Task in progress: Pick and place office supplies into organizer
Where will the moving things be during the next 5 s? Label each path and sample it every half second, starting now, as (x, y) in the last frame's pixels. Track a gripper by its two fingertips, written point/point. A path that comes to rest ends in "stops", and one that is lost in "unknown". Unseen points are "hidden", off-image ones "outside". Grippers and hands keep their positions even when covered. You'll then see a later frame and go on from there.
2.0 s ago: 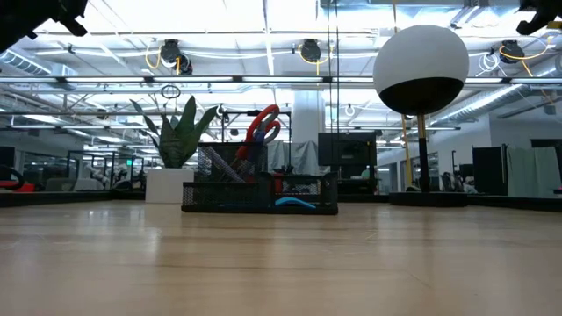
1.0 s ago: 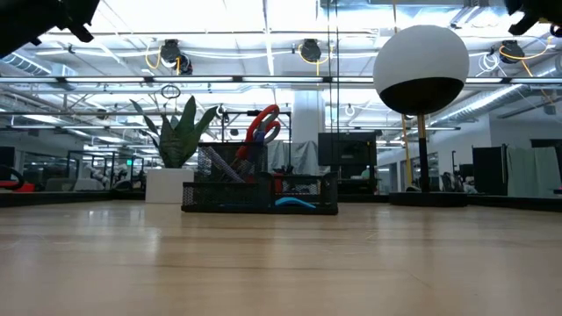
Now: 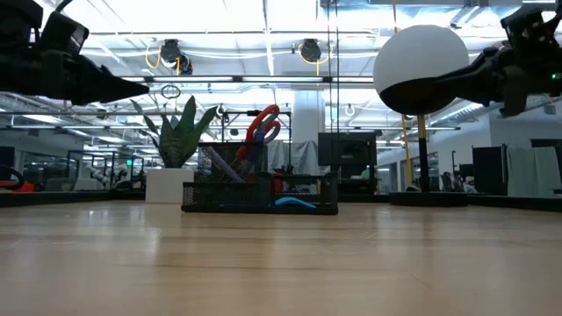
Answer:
robot's left gripper: (148, 92)/(144, 91) (149, 99)/(145, 98) (148, 99)/(142, 96) (144, 106)/(131, 103) stops
robot's right gripper: (436, 93)/(435, 89) (458, 75)/(448, 76) (458, 80)/(448, 80) stops

